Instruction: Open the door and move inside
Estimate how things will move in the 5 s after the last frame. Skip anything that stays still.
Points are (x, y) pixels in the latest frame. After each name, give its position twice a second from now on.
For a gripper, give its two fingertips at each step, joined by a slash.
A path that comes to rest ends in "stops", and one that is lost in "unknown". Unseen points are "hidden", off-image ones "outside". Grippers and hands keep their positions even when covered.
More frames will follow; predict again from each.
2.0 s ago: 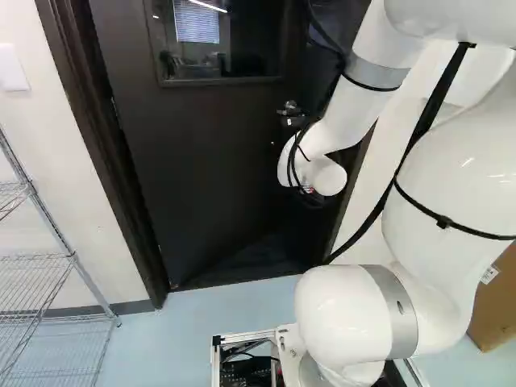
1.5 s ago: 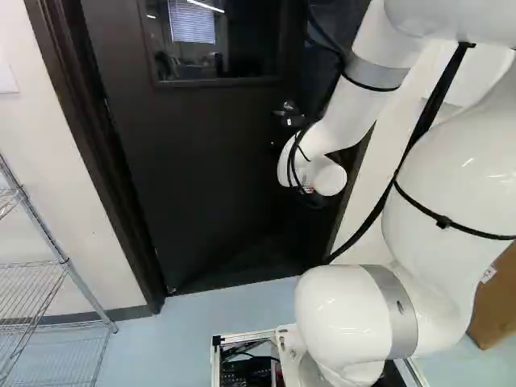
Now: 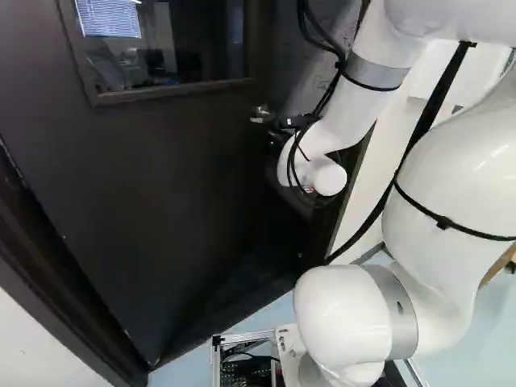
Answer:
dark door with window: (159, 142) (148, 148) (155, 152) (155, 152) (155, 152) (155, 152) (154, 152) (153, 151) (150, 151) (146, 150) (141, 149)
robot's right gripper: (272, 142)/(304, 141) (272, 142)/(304, 141) (272, 142)/(304, 141) (272, 142)/(304, 140) (270, 139)/(301, 138) (263, 137)/(293, 135) (258, 135)/(287, 133) (252, 133)/(281, 132) (246, 131)/(274, 131) (239, 130)/(267, 131) (228, 130)/(256, 131)

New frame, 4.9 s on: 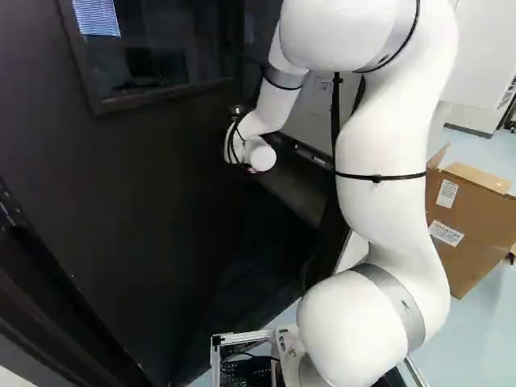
dark door with window: (142, 149) (137, 148) (132, 148) (127, 148) (121, 147) (116, 146) (112, 146) stops
robot's right gripper: (229, 130)/(257, 131) (218, 129)/(246, 130) (210, 128)/(238, 129) (202, 126)/(230, 129) (192, 126)/(220, 128) (181, 126)/(209, 128) (177, 126)/(206, 128) (186, 127)/(215, 129) (188, 131)/(218, 132) (187, 135)/(218, 136) (182, 140)/(216, 140)

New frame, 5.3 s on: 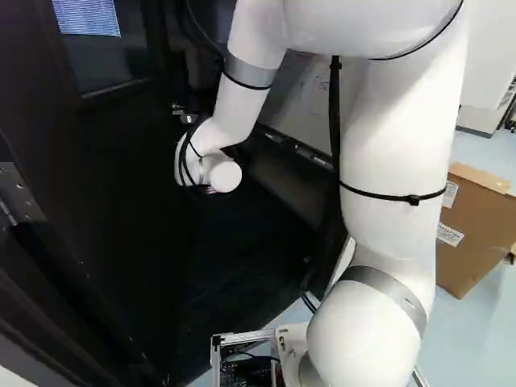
dark door with window: (110, 146) (110, 146) (110, 146) (110, 146) (108, 146) (101, 147) (94, 147) (84, 148) (76, 148) (67, 150) (59, 152)
robot's right gripper: (179, 142)/(214, 142) (175, 143)/(210, 142) (171, 140)/(206, 141) (165, 139)/(199, 141) (158, 138)/(192, 140) (148, 137)/(182, 139) (137, 137)/(172, 138) (122, 137)/(158, 137) (108, 138)/(145, 136) (93, 140)/(131, 135) (81, 141)/(120, 135)

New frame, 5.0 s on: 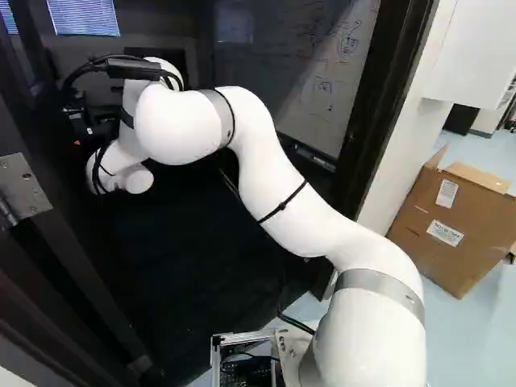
robot's right gripper: (81, 141)/(120, 135) (73, 142)/(113, 136) (87, 141)/(126, 136) (107, 140)/(145, 138) (129, 139)/(165, 139) (142, 139)/(177, 140) (152, 139)/(187, 139) (161, 140)/(196, 140) (170, 142)/(205, 140) (179, 144)/(213, 141) (189, 145)/(223, 141)

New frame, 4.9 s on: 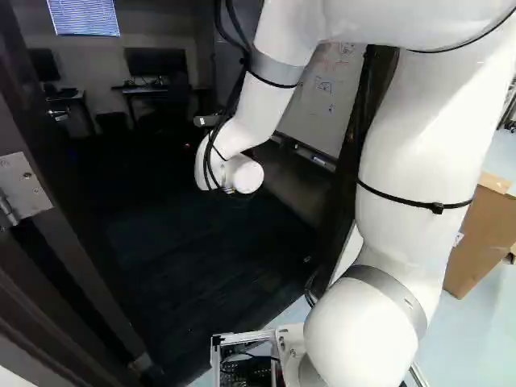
dark door with window: (52, 153) (52, 153) (52, 153) (52, 153) (52, 153) (52, 153) (52, 153) (55, 152) (70, 150) (87, 148) (100, 150)
robot's right gripper: (187, 145)/(221, 141) (199, 144)/(232, 141) (210, 144)/(243, 141) (222, 144)/(254, 141) (233, 144)/(265, 141) (242, 145)/(274, 142) (249, 147)/(282, 143) stops

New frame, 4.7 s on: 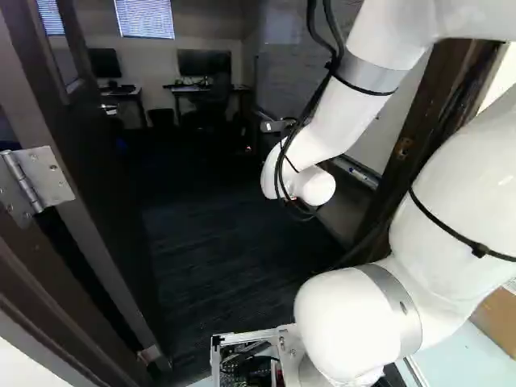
dark door with window: (93, 148) (105, 152) (118, 155) (114, 163) (100, 173) (85, 185) (73, 198) (60, 213) (49, 231) (36, 253) (21, 282)

